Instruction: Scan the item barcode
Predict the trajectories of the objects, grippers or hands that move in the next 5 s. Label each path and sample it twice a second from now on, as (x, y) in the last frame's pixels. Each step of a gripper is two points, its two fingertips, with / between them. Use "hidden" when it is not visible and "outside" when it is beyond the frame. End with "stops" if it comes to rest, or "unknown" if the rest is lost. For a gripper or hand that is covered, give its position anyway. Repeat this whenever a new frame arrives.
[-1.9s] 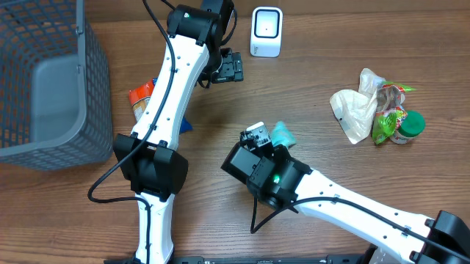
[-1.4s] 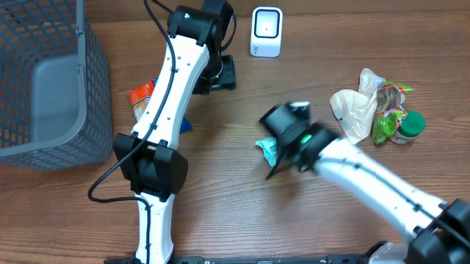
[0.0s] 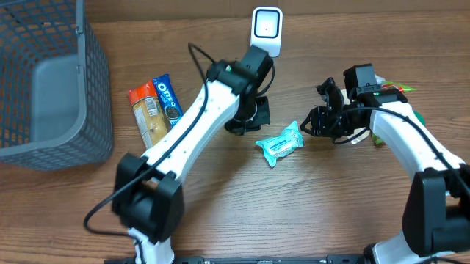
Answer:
teal snack packet: (281, 144) (281, 144) (281, 144) (273, 147) (273, 147) (266, 156) (279, 151) (289, 145) (283, 141) (315, 136) (315, 136)
robot's left gripper: (254, 127)/(254, 127) (266, 143)/(266, 143) (262, 149)/(263, 149) (261, 151)/(261, 151) (261, 151)/(261, 151) (261, 151)/(261, 151) (240, 142)/(240, 142) (237, 142)/(238, 142) (232, 141)/(233, 140) (221, 137)/(221, 137) (230, 133)/(230, 133)
robot's right gripper: (304, 133)/(313, 133) (300, 140)/(314, 138) (294, 142)/(305, 141) (288, 144)/(293, 143) (281, 141)/(290, 139) (276, 148)/(278, 148) (297, 144)/(298, 144) (302, 133)/(302, 133) (293, 138)/(293, 138) (296, 123)/(296, 123) (338, 119)/(350, 121)

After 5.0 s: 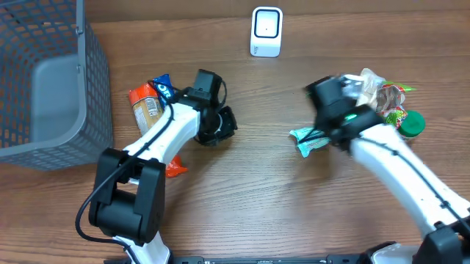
teal snack packet: (315, 136) (315, 136) (315, 136) (300, 144) (275, 155) (275, 155) (275, 155) (274, 156) (273, 157) (277, 157) (279, 157)
robot's left gripper: (230, 133)/(230, 133) (260, 132)/(263, 132) (267, 132)/(271, 131) (254, 134)/(257, 133) (248, 138)/(250, 137) (249, 143)/(249, 143) (258, 145)/(258, 145) (262, 151)/(262, 151) stops
robot's right gripper: (338, 119)/(350, 121) (337, 127)/(355, 128) (326, 134)/(342, 133) (310, 139)/(318, 139) (274, 135)/(290, 135) (309, 141)/(310, 142) (300, 151)/(305, 153) (296, 154)/(301, 156) (286, 160)/(286, 160) (281, 149)/(281, 149) (301, 153)/(302, 153)

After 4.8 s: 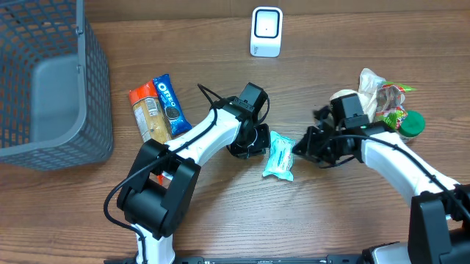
robot's left gripper: (262, 152)/(262, 152) (265, 149)/(265, 149) (266, 149)/(266, 149) (267, 151)/(267, 151) (273, 155)/(273, 155) (242, 144)/(242, 144) (229, 142)/(235, 140) (226, 143)/(234, 140) (220, 143)/(240, 135) stops
robot's right gripper: (297, 156)/(298, 156) (298, 159)/(298, 159) (282, 158)/(282, 158) (276, 155)/(276, 155) (271, 152)/(271, 152) (267, 158)/(269, 159) (281, 127)/(292, 130) (294, 148)/(295, 148) (285, 155)/(285, 155) (280, 157)/(281, 157) (280, 145)/(296, 146)

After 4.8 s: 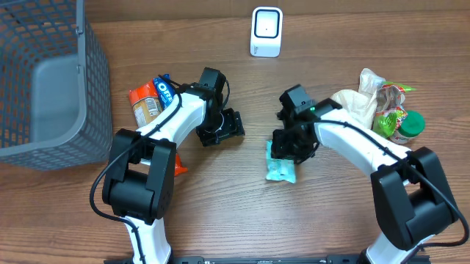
teal snack packet: (281, 161) (282, 161) (283, 161) (283, 161) (287, 150) (287, 125) (272, 106) (264, 96) (257, 95) (255, 102) (264, 112)
robot's left gripper: (218, 142)/(240, 134) (218, 142)/(240, 134) (217, 141)/(238, 133) (216, 141)/(237, 133) (216, 140)/(237, 133) (216, 140)/(237, 133) (216, 140)/(236, 133) (216, 140)/(236, 133) (216, 140)/(235, 133) (212, 140)/(242, 130) (194, 144)/(225, 133)
robot's right gripper: (277, 160)/(289, 160) (287, 144)/(306, 145) (287, 162)/(307, 162) (284, 171)/(294, 171) (288, 168)/(295, 168) (298, 119)/(304, 116) (284, 113)/(289, 109) (280, 104)/(284, 100) (269, 109)/(272, 105) (270, 110)/(273, 106) (278, 117)/(281, 114)

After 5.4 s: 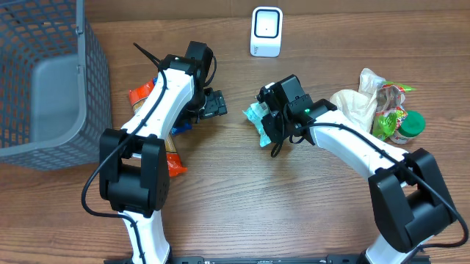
teal snack packet: (261, 123) (267, 125) (267, 125) (267, 125) (270, 124) (269, 125) (268, 128) (269, 131) stops
robot's left gripper: (184, 124)/(216, 114) (195, 120)/(216, 113) (223, 109)/(238, 107) (235, 104)/(235, 104) (252, 124)/(252, 124) (253, 123)/(253, 123) (255, 129)/(255, 129) (257, 131)/(257, 131) (252, 133)/(252, 133) (243, 131)/(243, 131) (231, 129)/(231, 129)
robot's right gripper: (269, 129)/(276, 125) (259, 142)/(276, 133) (287, 114)/(304, 122) (286, 129)/(297, 136) (295, 123)/(301, 123) (282, 133)/(287, 133) (276, 140)/(277, 140) (266, 132)/(267, 132) (276, 133)/(288, 137) (279, 138)/(294, 142) (272, 143)/(284, 145)

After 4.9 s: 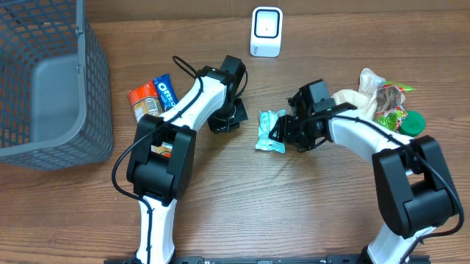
teal snack packet: (271, 131) (274, 136) hidden hidden (282, 129) stops
robot's left gripper: (231, 129)/(231, 129) (228, 130)/(228, 130) (227, 129)/(228, 129) (222, 128)/(225, 127) (203, 124)/(206, 122) (205, 123)/(206, 123) (212, 123)/(215, 122) (213, 121)/(216, 120) (215, 121)/(217, 121) (213, 121)/(213, 121) (206, 104)/(214, 102)
robot's right gripper: (272, 141)/(286, 143) (280, 148)/(282, 149) (316, 140)/(319, 139) (308, 132)/(309, 131) (280, 146)/(290, 136) (278, 154)/(302, 142) (307, 122)/(326, 131) (293, 139)/(308, 147) (291, 136)/(302, 141) (296, 134)/(297, 135) (308, 145)/(308, 146)

